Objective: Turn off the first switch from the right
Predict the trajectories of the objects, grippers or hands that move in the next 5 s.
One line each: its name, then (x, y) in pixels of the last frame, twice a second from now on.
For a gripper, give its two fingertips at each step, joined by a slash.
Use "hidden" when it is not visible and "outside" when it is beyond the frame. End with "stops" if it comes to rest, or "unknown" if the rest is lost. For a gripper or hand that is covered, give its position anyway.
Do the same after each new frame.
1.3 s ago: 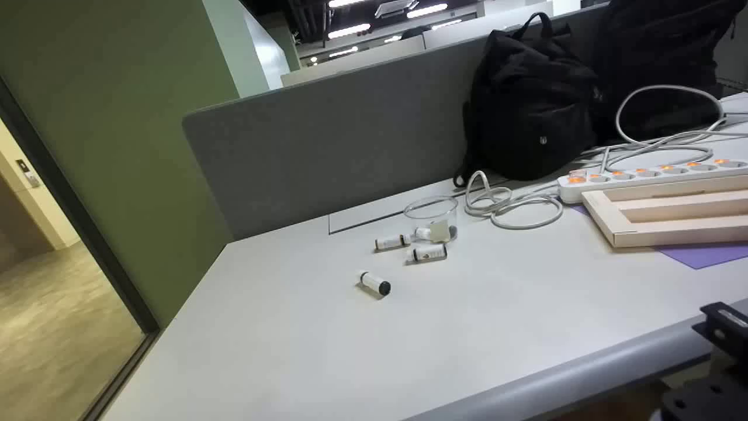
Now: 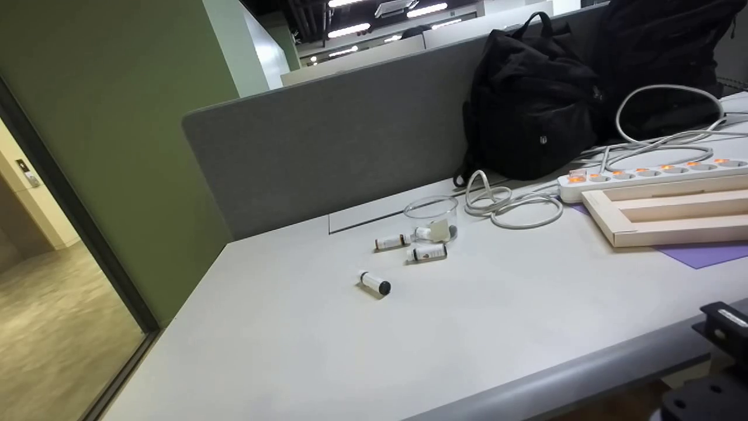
gripper: outside outside outside outside (714, 68)/(721, 68) (718, 137)/(730, 137) (715, 156)/(722, 157) (726, 157)/(733, 158) (729, 159)/(736, 160) (718, 160)/(725, 160) (711, 161)/(718, 161)

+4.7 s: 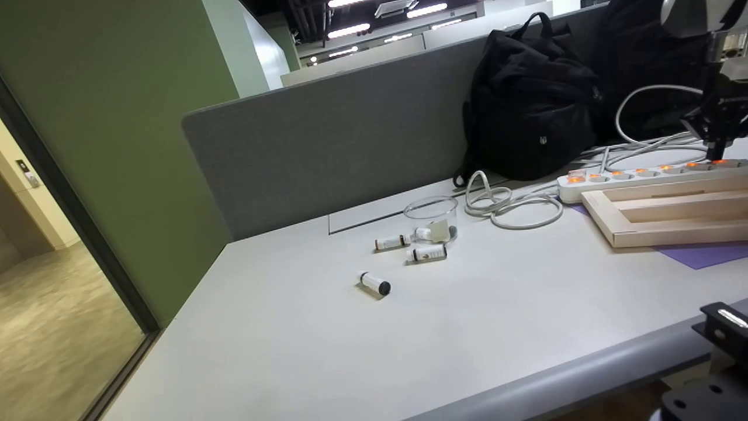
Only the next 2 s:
gripper: (711, 160)/(718, 160) (711, 161)/(718, 161) (711, 161)/(718, 161) (687, 139)/(695, 139) (664, 117)/(673, 117)

